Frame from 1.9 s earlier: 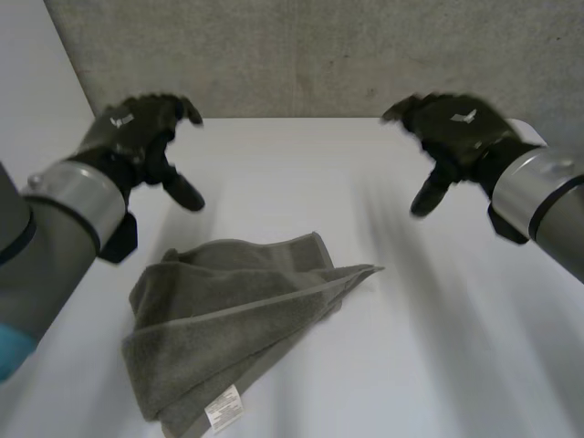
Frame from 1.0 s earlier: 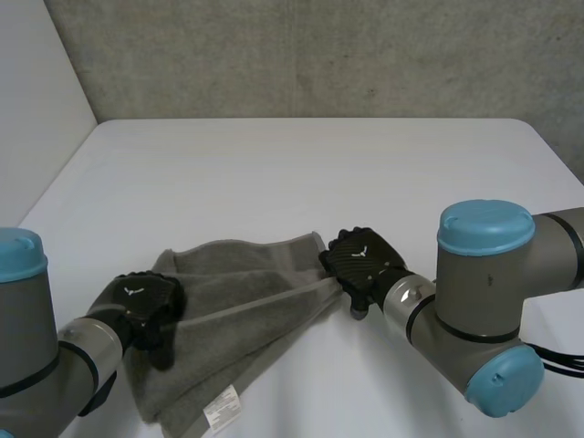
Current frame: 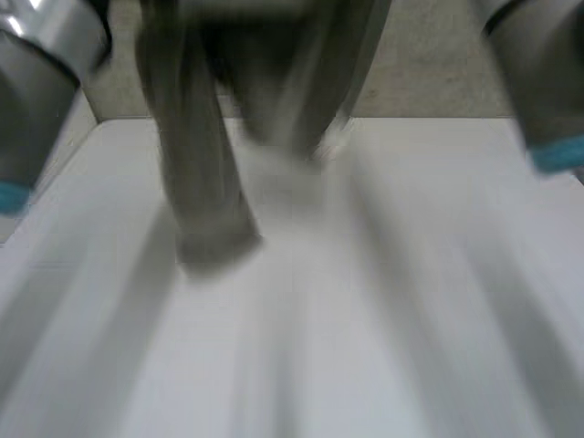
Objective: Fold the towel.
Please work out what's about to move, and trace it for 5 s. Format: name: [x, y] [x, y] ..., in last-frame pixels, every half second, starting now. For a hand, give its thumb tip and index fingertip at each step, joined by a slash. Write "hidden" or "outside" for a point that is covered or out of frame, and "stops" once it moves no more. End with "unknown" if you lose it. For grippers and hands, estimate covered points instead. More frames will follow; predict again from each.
grey towel: [255, 87] [307, 163] [314, 259] [325, 258] [335, 258] [339, 257] [339, 257] [339, 257] [329, 255] [315, 253] [304, 178]
left hand: outside [245, 193]/[273, 129] [261, 246]/[296, 187] [264, 246]/[292, 188] [266, 246]/[288, 189] [269, 244]/[287, 195] [271, 241]/[287, 206] [261, 225]/[274, 198] [210, 223]/[222, 200] [151, 220]/[163, 200] [121, 198]/[136, 176]
right hand: outside [416, 165]/[389, 130] [434, 246]/[407, 216] [460, 277]/[421, 227] [487, 309]/[436, 239] [496, 325]/[444, 254] [493, 332]/[448, 271] [487, 338]/[449, 287] [480, 321]/[451, 285] [487, 270]/[463, 244] [500, 220]/[474, 196]

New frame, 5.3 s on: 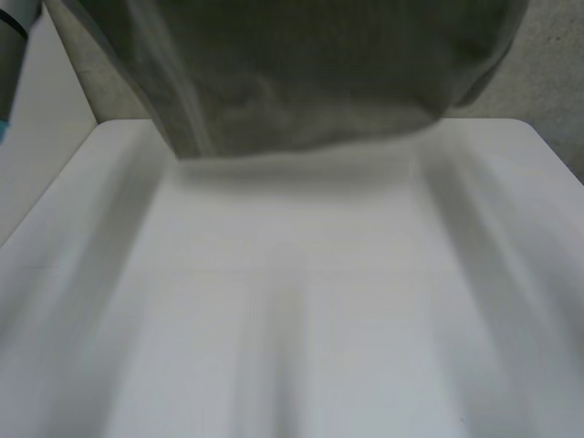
grey towel: [297, 62] [311, 155] [329, 207] [312, 176] [296, 149] [294, 202] [292, 246] [290, 251] [289, 257] [290, 261] [306, 258]
left hand: outside [144, 144]/[158, 124] [140, 184]/[154, 160] [105, 119]/[118, 93] [85, 79]/[97, 52] [76, 125]/[91, 102] [74, 166]/[91, 146] [97, 185]/[111, 165] [120, 203]/[132, 184] [139, 217]/[149, 190] [142, 214]/[153, 147]
right hand: outside [497, 161]/[471, 132] [514, 205]/[490, 178] [525, 143]/[501, 114] [521, 92]/[497, 63] [514, 152]/[493, 129] [504, 202]/[486, 184] [481, 213]/[461, 193] [457, 223]/[436, 201] [441, 224]/[417, 192] [458, 187]/[423, 112]

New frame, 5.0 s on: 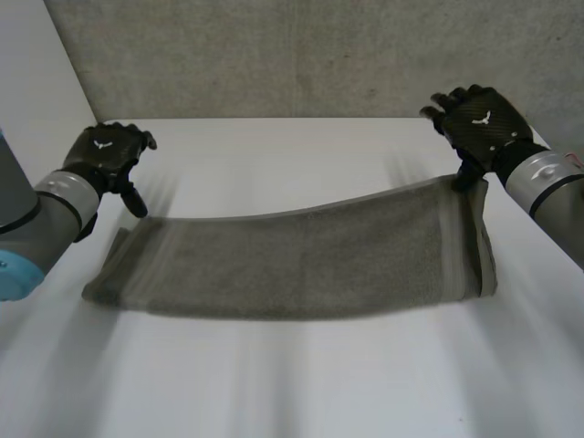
grey towel: [306, 258] [290, 268] [290, 268] [291, 268] [297, 269] [312, 269] [344, 264] [316, 265] [316, 267] [316, 272] [316, 275]
left hand: [142, 214]/[153, 147] [161, 231]/[173, 162] [157, 229]/[169, 156] [153, 228]/[166, 153] [153, 229]/[166, 155] [152, 229]/[165, 154] [146, 221]/[155, 141] [181, 203]/[188, 117] [228, 184]/[234, 95] [189, 173]/[188, 84] [193, 176]/[193, 87]
right hand: [458, 187]/[423, 112] [448, 223]/[414, 159] [462, 267]/[423, 195] [474, 300]/[434, 228] [478, 288]/[449, 244] [480, 260]/[458, 237] [398, 210]/[377, 177] [290, 272]/[264, 221] [342, 295]/[290, 231] [296, 353]/[210, 297] [387, 393]/[296, 339]

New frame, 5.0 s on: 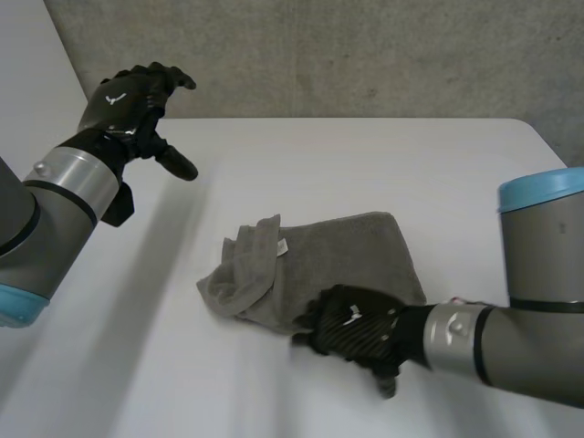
grey towel: [316, 275] [316, 274] [317, 274] [314, 272] [314, 276] [315, 282] [316, 287] [316, 287] [323, 287] [333, 288] [306, 294]
left hand: [193, 176]/[193, 87] [247, 255]/[256, 175] [265, 306]/[267, 233] [236, 305]/[232, 235] [222, 303]/[215, 231] [217, 299]/[210, 223] [211, 295]/[205, 216] [213, 283]/[212, 204] [222, 270]/[221, 189] [203, 253]/[199, 172] [166, 217]/[151, 135]
right hand: [387, 393]/[296, 339] [425, 317]/[369, 258] [426, 308]/[393, 264] [425, 316]/[389, 267] [429, 308]/[394, 262] [436, 290]/[405, 251] [431, 278]/[403, 245] [407, 310]/[376, 265] [426, 329]/[399, 281] [399, 297]/[373, 264] [268, 345]/[234, 313]

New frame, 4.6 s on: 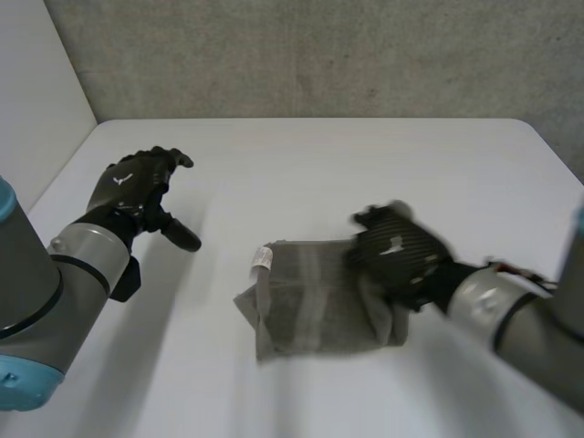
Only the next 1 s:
grey towel: [333, 289] [299, 296] [302, 298]
left hand: [197, 246]/[191, 165] [158, 210]/[141, 128] [218, 233]/[212, 151]
right hand: [381, 294]/[351, 261] [240, 358]/[204, 326] [337, 333]/[301, 263]

